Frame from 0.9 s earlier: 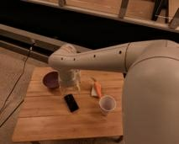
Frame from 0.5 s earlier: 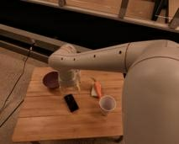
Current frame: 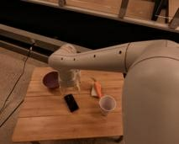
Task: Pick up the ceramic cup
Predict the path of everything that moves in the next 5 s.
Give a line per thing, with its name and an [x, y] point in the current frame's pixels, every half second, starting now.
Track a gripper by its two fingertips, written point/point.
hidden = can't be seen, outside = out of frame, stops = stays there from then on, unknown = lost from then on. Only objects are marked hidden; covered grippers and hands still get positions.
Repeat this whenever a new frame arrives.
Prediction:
robot's right gripper: [62, 95]/[80, 93] [62, 95]/[80, 93] [62, 95]/[80, 93] [62, 95]/[80, 93] [65, 94]/[82, 93] [75, 94]/[93, 93] [85, 96]/[102, 96] [91, 97]/[108, 98] [94, 99]/[110, 101] [94, 101]/[110, 103] [95, 102]/[105, 103]

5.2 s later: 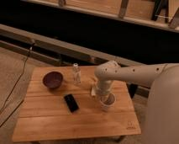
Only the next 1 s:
white cup: [107, 101] [106, 101] [105, 94]
robot's right gripper: [97, 102]/[103, 103] [99, 101]/[100, 101] [97, 96]/[99, 96]

